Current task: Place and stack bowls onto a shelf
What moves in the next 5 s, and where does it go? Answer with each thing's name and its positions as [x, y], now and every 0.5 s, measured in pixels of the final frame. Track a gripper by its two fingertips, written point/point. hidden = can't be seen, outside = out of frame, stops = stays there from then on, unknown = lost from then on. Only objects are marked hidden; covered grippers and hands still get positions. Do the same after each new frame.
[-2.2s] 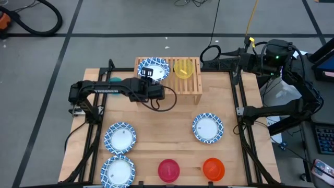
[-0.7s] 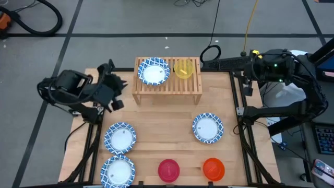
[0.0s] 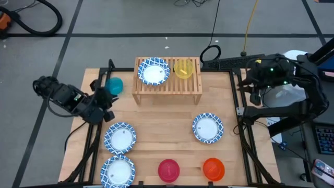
orange bowl: [213, 169] [213, 169] [213, 169] [213, 169] [213, 169] [213, 169] [213, 169] [213, 169] [213, 169] [214, 169] [213, 162]
robot's left gripper: [118, 96]/[119, 98] [118, 101]/[119, 104] [118, 103]/[118, 105] [118, 103]/[118, 105] [118, 103]/[118, 105] [117, 104]/[118, 107] [117, 108]/[117, 110] [117, 110]/[117, 112] stops
robot's right gripper: [235, 90]/[235, 87] [228, 102]/[228, 100] [221, 112]/[221, 111] [224, 124]/[224, 121] [224, 142]/[224, 139] [221, 154]/[221, 151] [218, 157]/[218, 155] [217, 160]/[218, 157] [216, 162]/[217, 159] [216, 161]/[216, 160] [215, 160]/[215, 160]

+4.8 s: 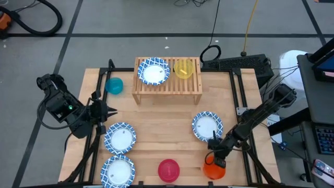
orange bowl: [214, 169] [213, 151] [204, 119] [194, 86] [187, 67] [187, 62] [189, 64] [190, 66] [189, 66] [186, 68] [184, 69]
robot's right gripper: [214, 162]/[214, 162] [215, 145]/[215, 145] [210, 107]/[210, 107] [198, 71]/[198, 71] [190, 58]/[190, 58] [188, 54]/[188, 54] [193, 58]/[193, 58] [193, 59]/[193, 59] [190, 60]/[190, 60] [189, 60]/[190, 59] [189, 58]/[191, 55]

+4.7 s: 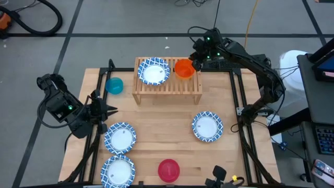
blue and white patterned paper bowl: [207, 126] [207, 126] [207, 126] [207, 126] [207, 126] [207, 126] [207, 126] [208, 127] [208, 125] [207, 124] [201, 114]
robot's right gripper: [189, 58]/[190, 56] [194, 61]/[195, 57] [208, 76]/[209, 72] [218, 100]/[218, 96] [224, 121]/[223, 117] [218, 137]/[217, 134] [216, 140]/[215, 136] [217, 141]/[216, 137] [214, 139]/[213, 136] [213, 136]/[213, 136] [208, 129]/[208, 129]

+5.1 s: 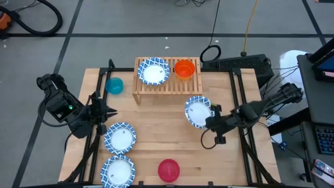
blue and white patterned paper bowl: [200, 112] [185, 85] [175, 79] [164, 73] [153, 67] [154, 68] stops
robot's left gripper: [117, 111]/[118, 114] [117, 111]/[118, 114] [117, 111]/[118, 114] [117, 112]/[117, 115] [117, 112]/[117, 114] [117, 112]/[117, 114] [117, 112]/[117, 115] [117, 113]/[117, 114] [117, 114]/[119, 119] [128, 133]/[130, 137] [129, 145]/[133, 147]
robot's right gripper: [206, 126]/[206, 126] [190, 101]/[190, 101] [169, 81]/[169, 81] [158, 74]/[158, 74] [159, 79]/[159, 79] [159, 81]/[159, 80] [155, 82]/[154, 77] [168, 72]/[168, 65] [183, 68]/[184, 60] [194, 66]/[196, 58] [197, 66]/[198, 57]

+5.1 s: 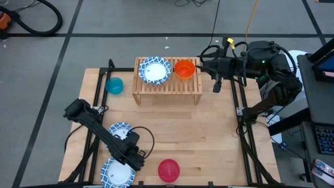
blue and white patterned paper bowl: [120, 138] [119, 137] [118, 137] [117, 136] [123, 130] [132, 112] [136, 82] [141, 58] [151, 63] [154, 70] [155, 71]
robot's left gripper: [129, 145]/[133, 148] [130, 145]/[134, 147] [127, 145]/[130, 147] [126, 143]/[127, 144] [126, 140]/[127, 140] [139, 121]/[139, 121] [142, 89]/[142, 89] [139, 69]/[139, 69] [149, 76]/[149, 76] [151, 79]/[151, 80] [151, 78]/[151, 80]
robot's right gripper: [197, 66]/[198, 57] [197, 66]/[198, 57] [196, 64]/[198, 56] [196, 64]/[198, 56] [196, 64]/[198, 56] [199, 61]/[202, 53] [209, 56]/[211, 48] [208, 57]/[211, 49] stops

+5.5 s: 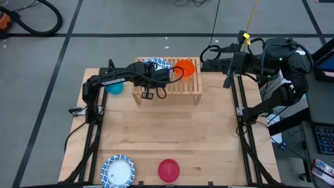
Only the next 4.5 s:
robot's left gripper: [152, 80]/[152, 81] [152, 77]/[151, 80] [151, 79]/[151, 82] [140, 87]/[140, 91] [131, 91]/[131, 94] stops
robot's right gripper: [208, 59]/[211, 51] [208, 60]/[211, 51] [208, 60]/[211, 51] [209, 66]/[210, 58] [205, 93]/[205, 86] [191, 121]/[190, 115] [177, 144]/[177, 138] [170, 149]/[170, 144] [169, 156]/[168, 151] [167, 163]/[167, 159]

